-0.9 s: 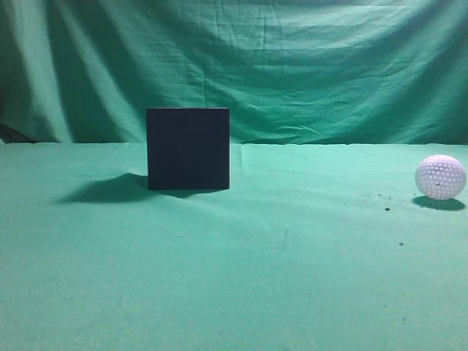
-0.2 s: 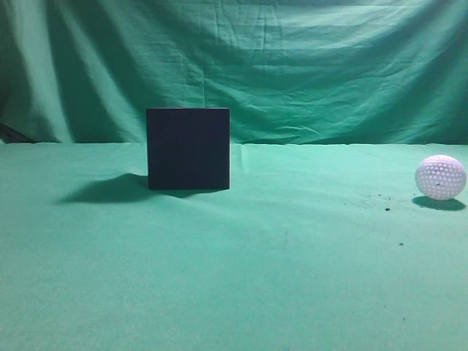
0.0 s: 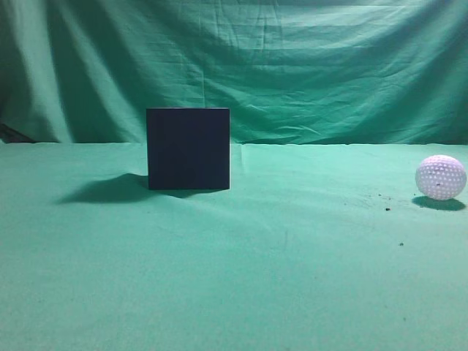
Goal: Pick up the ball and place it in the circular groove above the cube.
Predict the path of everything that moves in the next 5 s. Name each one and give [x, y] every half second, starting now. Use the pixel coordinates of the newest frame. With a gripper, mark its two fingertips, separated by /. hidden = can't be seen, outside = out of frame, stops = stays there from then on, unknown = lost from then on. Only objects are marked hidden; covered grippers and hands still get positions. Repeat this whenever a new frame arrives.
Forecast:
white dimpled ball: [441, 177] [441, 177] [441, 177] [441, 177] [441, 177] [441, 177] [424, 161] [310, 70] [195, 70] [192, 100] [191, 108]
robot's right gripper: outside outside outside outside [466, 116]/outside [407, 181]/[461, 174] [420, 188]/[449, 184] [289, 74]/[314, 74] [176, 86]/[202, 87] [165, 101]/[205, 101] [182, 36]/[210, 38]

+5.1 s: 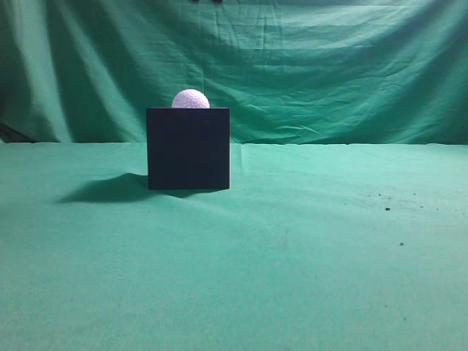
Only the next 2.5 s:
robot's right gripper: outside/[209, 0] outside outside stops

